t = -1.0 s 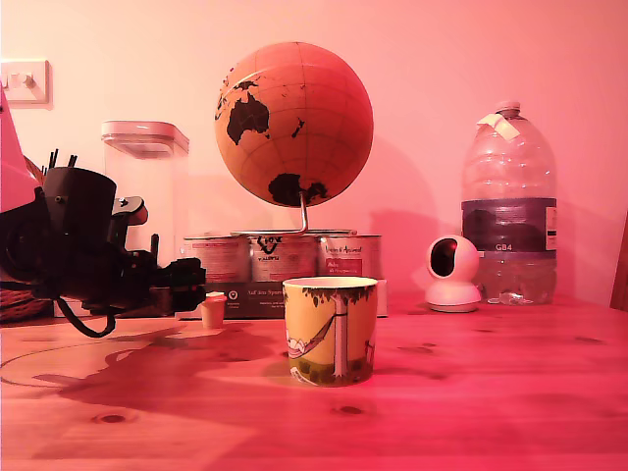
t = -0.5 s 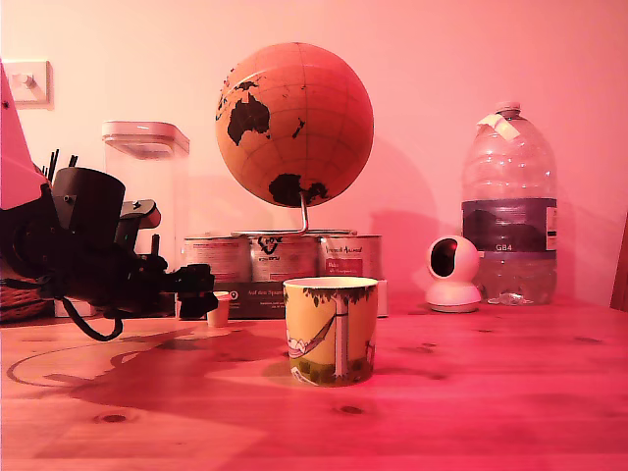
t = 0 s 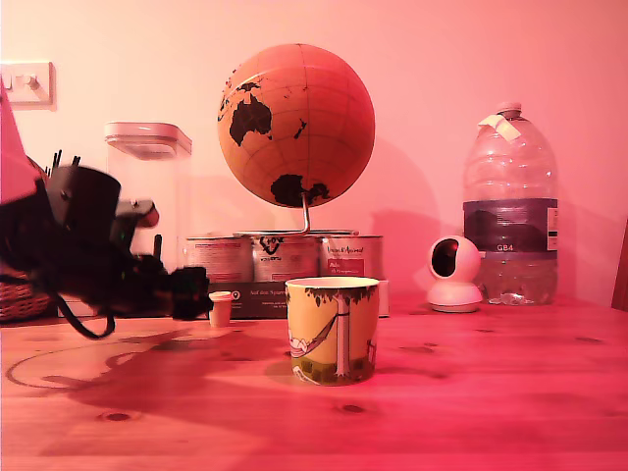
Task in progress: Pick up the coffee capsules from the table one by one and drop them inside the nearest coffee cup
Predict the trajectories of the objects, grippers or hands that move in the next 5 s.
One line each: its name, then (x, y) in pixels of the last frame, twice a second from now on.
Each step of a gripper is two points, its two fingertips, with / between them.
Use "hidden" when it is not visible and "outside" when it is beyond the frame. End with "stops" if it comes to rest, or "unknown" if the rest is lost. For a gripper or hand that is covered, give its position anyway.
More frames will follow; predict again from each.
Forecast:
gripper: (170, 306)/(211, 305) (179, 295)/(219, 296) (185, 290)/(224, 289) (187, 291)/(226, 290) (194, 302)/(232, 301) (198, 309)/(235, 307) (210, 311)/(224, 310) (215, 307)/(225, 306) (213, 313)/(244, 312) (207, 312)/(244, 311) (216, 301)/(251, 300)

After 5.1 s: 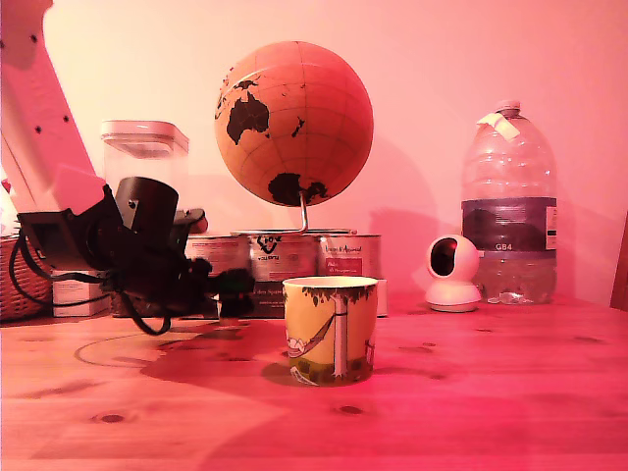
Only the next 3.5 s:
small white coffee capsule: (229, 308) (229, 308) (229, 308) (233, 310) (232, 291) (221, 224) (207, 159) (196, 134)
gripper: (216, 308)/(252, 306) (221, 312)/(245, 311) (225, 313)/(241, 312) (237, 307)/(251, 307) (231, 299)/(245, 299) (221, 242)/(236, 240) (206, 163)/(220, 158) (200, 122)/(214, 114)

